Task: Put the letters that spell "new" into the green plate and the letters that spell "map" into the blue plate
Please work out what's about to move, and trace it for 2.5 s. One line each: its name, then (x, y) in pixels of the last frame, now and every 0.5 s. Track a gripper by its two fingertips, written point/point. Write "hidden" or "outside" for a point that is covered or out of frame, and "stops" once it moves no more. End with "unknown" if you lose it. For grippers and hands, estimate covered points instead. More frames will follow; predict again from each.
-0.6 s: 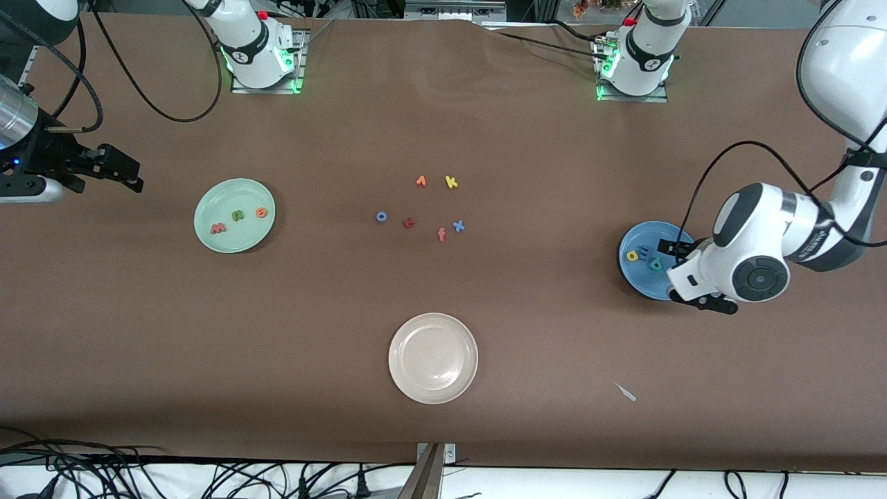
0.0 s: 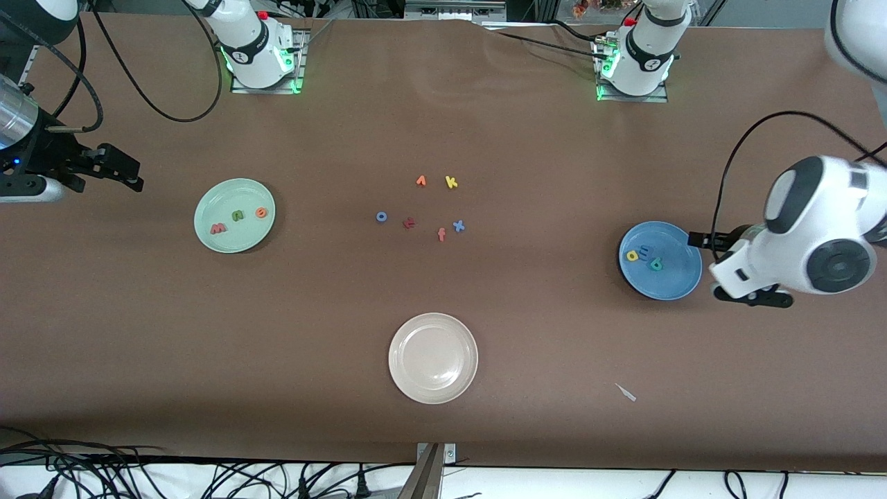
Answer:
robot's left gripper: (698, 237)/(744, 242) (725, 218)/(776, 214) (756, 194)/(811, 188) stops

